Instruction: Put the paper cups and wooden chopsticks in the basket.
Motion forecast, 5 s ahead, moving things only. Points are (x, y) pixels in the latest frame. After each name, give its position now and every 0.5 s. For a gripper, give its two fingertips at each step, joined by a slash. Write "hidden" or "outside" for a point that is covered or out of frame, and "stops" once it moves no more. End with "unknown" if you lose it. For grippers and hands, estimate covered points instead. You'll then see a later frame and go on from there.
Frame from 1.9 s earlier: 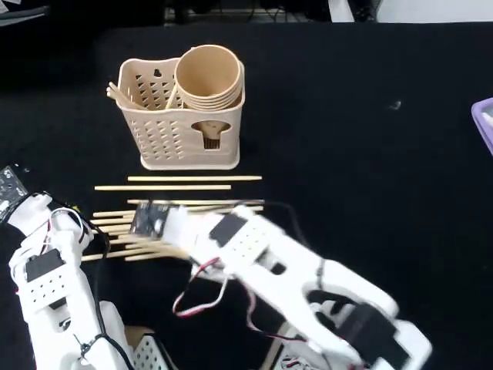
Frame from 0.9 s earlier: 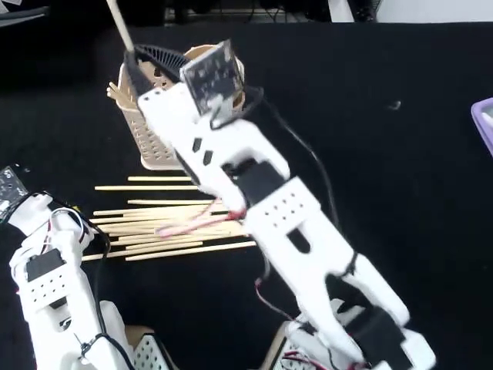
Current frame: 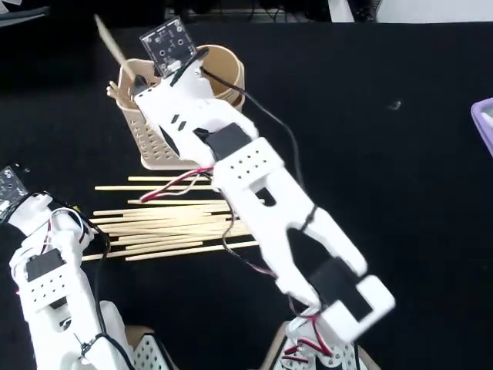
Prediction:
wooden chopstick: (137, 79) (145, 88) (149, 94) (149, 94) (149, 94) (149, 94) (149, 94) (149, 94) (149, 94) (149, 94) hidden
wooden chopstick: (158, 219) (158, 219) (157, 218) (156, 217) (156, 217) (155, 216) (155, 216) (157, 215) (144, 191) (127, 162) (128, 92)
wooden chopstick: (167, 223) (167, 223) (167, 222) (166, 221) (166, 221) (164, 219) (165, 219) (161, 217) (146, 194) (128, 165) (130, 95)
wooden chopstick: (196, 251) (196, 251) (196, 251) (197, 255) (198, 261) stops
wooden chopstick: (196, 240) (196, 240) (196, 240) (197, 244) (198, 250) stops
right gripper: (136, 77)/(152, 71) (161, 177)/(173, 165) (171, 240)/(181, 224) (163, 244)/(172, 227) (164, 238)/(173, 220) (169, 226)/(173, 217) (167, 224)/(171, 217) (159, 220)/(163, 214) (152, 200)/(155, 194) (145, 176)/(149, 170) (121, 82)/(129, 76)

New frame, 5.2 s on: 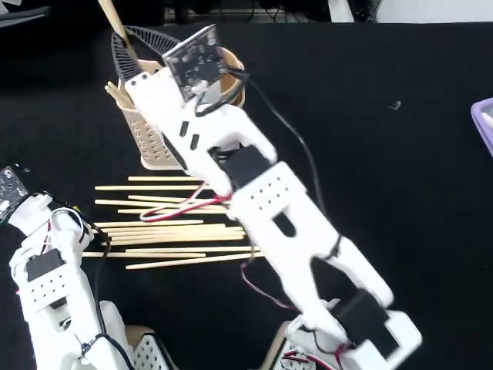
wooden chopstick: (137, 60) (131, 66) (138, 79) (145, 92) stops
wooden chopstick: (139, 62) (133, 66) (140, 78) (147, 90) stops
wooden chopstick: (137, 254) (137, 254) (137, 254) (137, 254) (137, 254) (137, 254) (138, 247) (139, 245) (140, 253) (142, 254) (154, 188)
wooden chopstick: (198, 261) (198, 261) (198, 261) (198, 261) (198, 261) (198, 258) (198, 246) (198, 244) (200, 264) (197, 262) (196, 248)
wooden chopstick: (198, 250) (198, 250) (198, 250) (198, 250) (198, 250) (198, 250) (199, 241) (199, 239) (196, 253) (193, 254) (193, 186)
wooden chopstick: (173, 240) (173, 240) (173, 240) (173, 240) (173, 240) (173, 240) (174, 238) (174, 237) (174, 247) (174, 250) (176, 176)
right gripper: (115, 33)/(125, 28) (112, 48)/(123, 42) (140, 121)/(152, 113) (168, 195)/(181, 183) (170, 260)/(178, 242) (165, 264)/(171, 245) (157, 252)/(161, 239) (157, 249)/(160, 239) (159, 256)/(161, 247) (163, 257)/(166, 250) (179, 183)/(183, 178)

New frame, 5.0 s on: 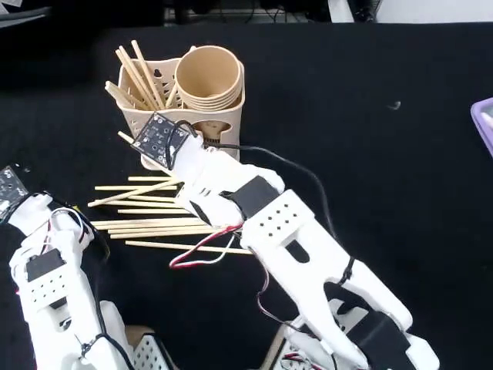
wooden chopstick: (154, 188) (152, 181) (157, 212) stops
wooden chopstick: (196, 248) (196, 248) (196, 248) (196, 248) (196, 248) (196, 248) (196, 248) (196, 248) (196, 251) (199, 258) (200, 260)
wooden chopstick: (193, 186) (186, 174) (155, 132) (139, 76) (144, 75) (150, 91) stops
wooden chopstick: (176, 176) (174, 166) (135, 106) (125, 61) (137, 63) hidden (148, 92) stops
wooden chopstick: (181, 233) (181, 233) (181, 233) (181, 233) (181, 233) (181, 233) (181, 233) (181, 233) (177, 243) (174, 250) (174, 254)
wooden chopstick: (179, 228) (179, 228) (179, 228) (179, 228) (179, 228) (179, 228) (179, 228) (179, 228) (175, 239) (175, 246) (177, 252)
right gripper: (179, 183)/(183, 178) (176, 173)/(180, 167) (135, 118)/(141, 111) (97, 33)/(109, 26) (104, 20)/(118, 15) (130, 58)/(153, 48) (183, 152)/(202, 138) (176, 219)/(186, 201) (170, 251)/(175, 236) (171, 255)/(175, 243) (170, 256)/(173, 248)

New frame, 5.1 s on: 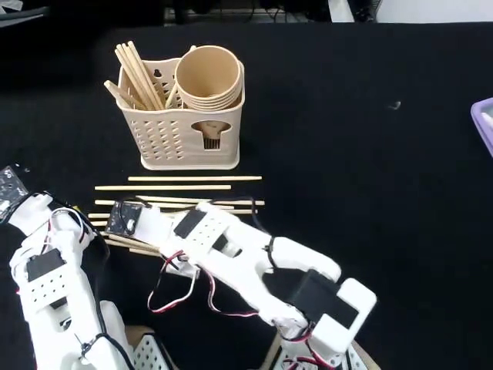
wooden chopstick: (200, 261) (191, 259) (185, 222) (169, 177) (177, 207) (199, 250) (204, 254) (200, 246) (203, 260) (207, 271) (207, 271)
wooden chopstick: (174, 254) (166, 254) (163, 210) (137, 160) (151, 191) (185, 242) (189, 242) (184, 236) (182, 249) (180, 260) (180, 261)
wooden chopstick: (177, 254) (174, 253) (174, 215) (153, 167) (162, 197) (188, 244) (192, 244) (187, 239) (184, 252) (182, 263) (183, 263)
right gripper: (169, 257)/(173, 249) (166, 257)/(169, 250) (176, 219)/(179, 213) (149, 171)/(153, 165) (166, 203)/(169, 197) (185, 247)/(189, 240) (183, 245)/(189, 238) (182, 240)/(187, 234) (178, 254)/(182, 247) (174, 265)/(178, 258) (176, 265)/(180, 258)

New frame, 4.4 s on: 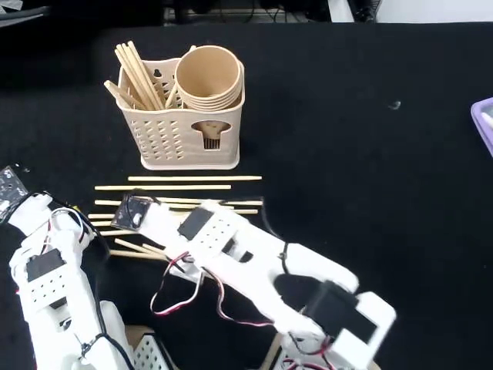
wooden chopstick: (206, 271) (207, 271) (208, 271) (208, 270) (223, 256) (230, 263) (231, 264) (231, 259) (187, 168) (154, 84) (151, 79)
wooden chopstick: (180, 260) (180, 261) (180, 262) (182, 262) (200, 249) (195, 276) (193, 281) stops
wooden chopstick: (182, 263) (183, 263) (183, 263) (176, 255) (202, 244) (198, 243) (193, 241) (186, 239) (155, 142) (134, 60) (139, 58)
right gripper: (174, 265)/(178, 257) (176, 265)/(179, 258) (177, 265)/(181, 258) (180, 264)/(183, 256) (202, 250)/(206, 243) (193, 255)/(199, 240) (182, 245)/(189, 233) (178, 239)/(182, 232) (141, 133)/(148, 127) (103, 28)/(114, 20) (118, 38)/(127, 32)

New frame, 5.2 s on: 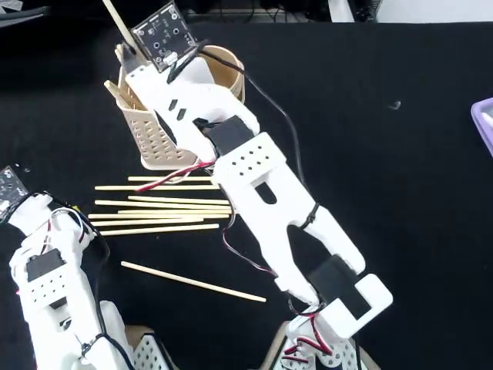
wooden chopstick: (150, 77) (148, 90) stops
wooden chopstick: (193, 281) (193, 281) hidden hidden (195, 277) (197, 270) hidden hidden (186, 251) (185, 248) (183, 247)
wooden chopstick: (141, 58) (147, 86) (149, 92) stops
right gripper: (124, 42)/(132, 37) (159, 144)/(172, 133) (170, 227)/(179, 211) (176, 287)/(181, 270) (182, 278)/(186, 268) (180, 264)/(184, 257) (173, 251)/(177, 242) stops

